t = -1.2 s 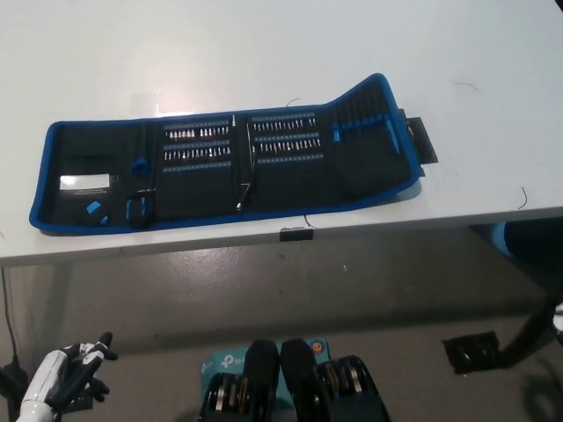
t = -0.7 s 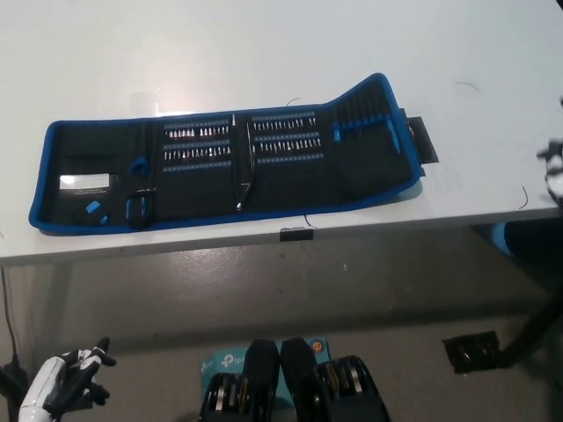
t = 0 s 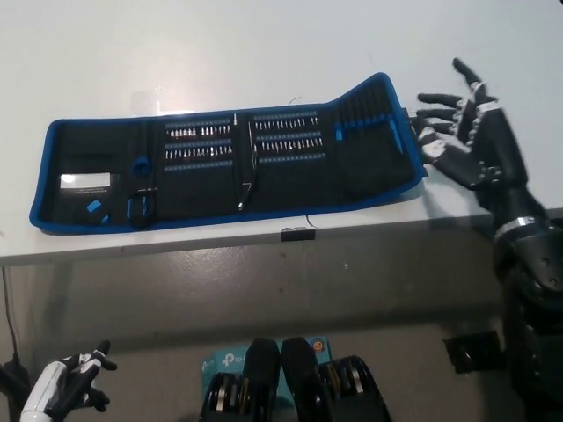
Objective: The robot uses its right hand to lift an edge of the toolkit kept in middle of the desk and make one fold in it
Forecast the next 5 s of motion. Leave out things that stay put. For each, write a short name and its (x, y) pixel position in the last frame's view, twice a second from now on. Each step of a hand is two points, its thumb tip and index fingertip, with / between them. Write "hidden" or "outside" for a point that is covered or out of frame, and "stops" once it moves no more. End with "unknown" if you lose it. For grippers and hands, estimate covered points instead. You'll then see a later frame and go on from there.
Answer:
black toolkit case with blue trim: (230, 164) (230, 164) (230, 164) (230, 164) (229, 164) (228, 164) (246, 164) (253, 155) (212, 165) (201, 171) (184, 177)
left robot hand: (106, 342)/(115, 367) (110, 346)/(121, 370) (112, 355)/(123, 375) (116, 353)/(127, 369) (112, 350)/(128, 369) (95, 335)/(129, 368) (97, 335)/(129, 376) (99, 337)/(129, 379) (107, 335)/(135, 378) (121, 324)/(144, 367) (135, 323)/(153, 363)
right robot hand: (413, 120)/(455, 61) (388, 156)/(438, 96) (415, 160)/(471, 107) (381, 177)/(431, 135) (370, 166)/(413, 128) (389, 156)/(412, 132) (405, 143)/(424, 134) (373, 100)/(394, 83) (278, 125)/(282, 101) (262, 167)/(260, 146) (256, 184)/(247, 147)

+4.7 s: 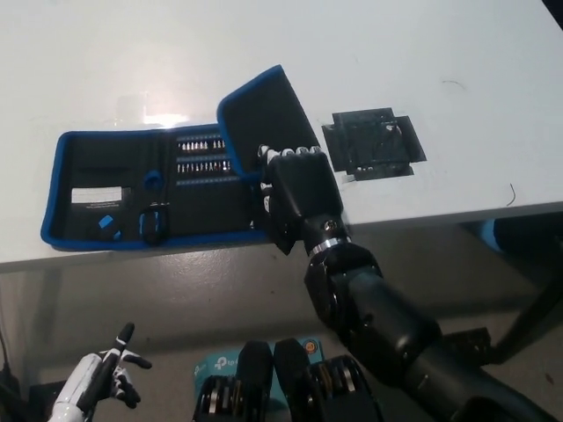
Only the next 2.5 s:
black toolkit case with blue trim: (195, 173) (177, 179) (179, 178) (194, 176) stops
left robot hand: (131, 324)/(150, 366) (138, 322)/(155, 361) (137, 322)/(154, 367) (135, 324)/(155, 367) (129, 333)/(148, 378) (121, 331)/(142, 375)
right robot hand: (265, 171)/(262, 148) (251, 193)/(237, 147) (252, 202)/(241, 144) (261, 209)/(252, 122) (270, 148)/(275, 18) (441, 188)/(477, 110)

